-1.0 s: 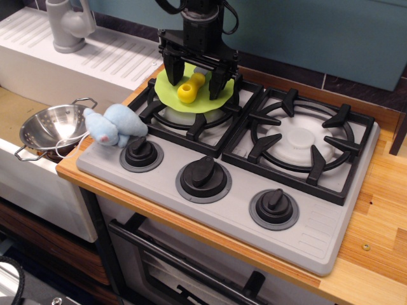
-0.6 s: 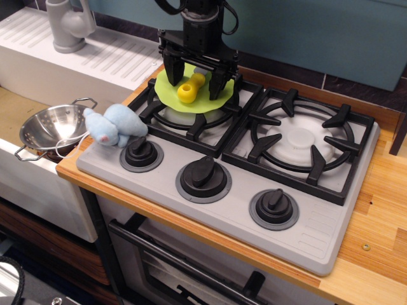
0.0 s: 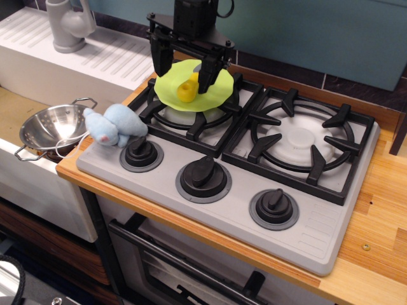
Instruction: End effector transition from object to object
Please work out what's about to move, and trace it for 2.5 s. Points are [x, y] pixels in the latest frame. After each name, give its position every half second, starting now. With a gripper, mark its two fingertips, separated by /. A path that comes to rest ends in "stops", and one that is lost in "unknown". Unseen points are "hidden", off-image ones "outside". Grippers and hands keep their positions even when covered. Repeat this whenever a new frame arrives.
black robot gripper: [160, 77]/[202, 94] [149, 51]/[189, 71] [99, 65]/[139, 84] [94, 102]/[135, 121] [92, 125]/[132, 144] [93, 125]/[132, 144]

